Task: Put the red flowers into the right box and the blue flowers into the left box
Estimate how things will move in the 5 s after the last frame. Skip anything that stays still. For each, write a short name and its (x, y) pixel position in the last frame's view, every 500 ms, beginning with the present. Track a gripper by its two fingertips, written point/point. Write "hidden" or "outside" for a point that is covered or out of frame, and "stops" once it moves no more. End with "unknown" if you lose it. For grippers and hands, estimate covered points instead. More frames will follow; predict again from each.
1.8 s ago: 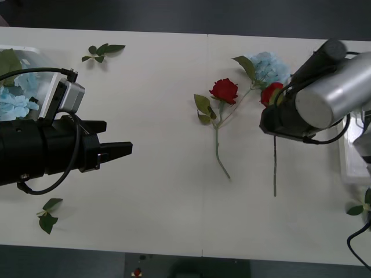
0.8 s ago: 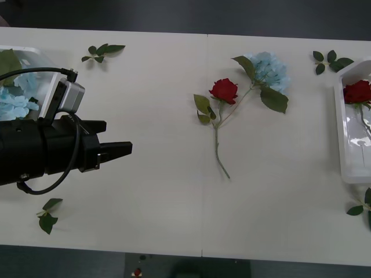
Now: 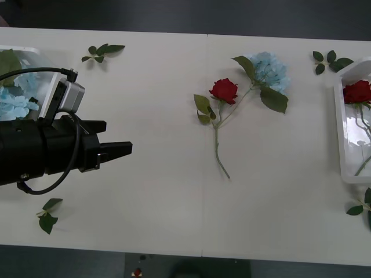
blue hydrangea: (263, 81) (263, 81) (263, 81) (263, 81) (263, 81) (263, 81) (263, 81) (264, 85) (266, 88) (270, 65) (263, 23)
robot's right gripper: outside (306, 81)/(332, 99) (258, 96)/(282, 114) (242, 92)/(265, 109) (249, 93)/(271, 110) (241, 94)/(263, 110) (239, 100)/(261, 114) (247, 107)/(250, 108) (246, 109)/(246, 109) (260, 92)/(260, 92) (261, 40)/(261, 40)

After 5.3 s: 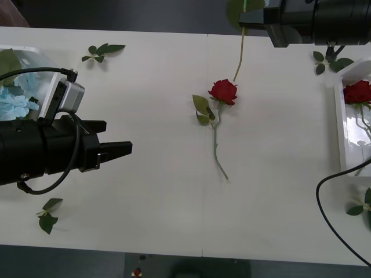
blue hydrangea: (245, 17) (221, 23) (210, 25) (198, 26) (198, 26) (197, 26) (196, 26) (185, 25) (104, 23) (28, 26) hidden
robot's left gripper: (128, 146)/(106, 127) (129, 146)/(107, 128) (133, 116)/(118, 104) (187, 89)/(166, 84) (213, 30)/(185, 39) (210, 30)/(194, 35) (207, 44)/(207, 44) (205, 43)/(205, 43) (113, 23)/(113, 23) outside outside
robot's right gripper: (240, 18)/(240, 18) outside outside outside outside outside outside outside outside (221, 29)/(231, 40) (241, 77)/(268, 91)

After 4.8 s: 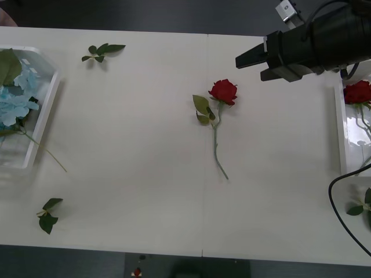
red rose with leaves: (216, 114) (216, 114) (216, 114) (216, 114) (216, 114) (214, 114) (210, 112) (215, 113) (228, 108) hidden hidden
robot's left gripper: outside outside outside outside (52, 75)/(34, 83) (118, 126)/(99, 122) (127, 140)/(105, 126) (138, 152)/(117, 135) stops
robot's right gripper: (238, 63)/(260, 76) (237, 102)/(269, 110) (225, 106)/(256, 112) (215, 110)/(244, 113) (214, 117)/(243, 119) (211, 122)/(240, 122) (210, 119)/(239, 119) (219, 118)/(231, 118) (233, 112)/(233, 112) (313, 73)/(313, 73) outside

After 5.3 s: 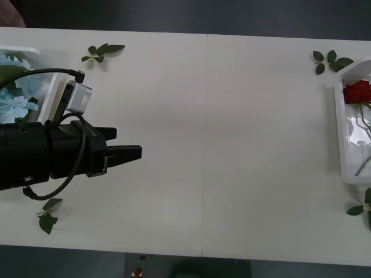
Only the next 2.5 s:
robot's right gripper: outside outside outside outside outside (358, 99)/(346, 69)

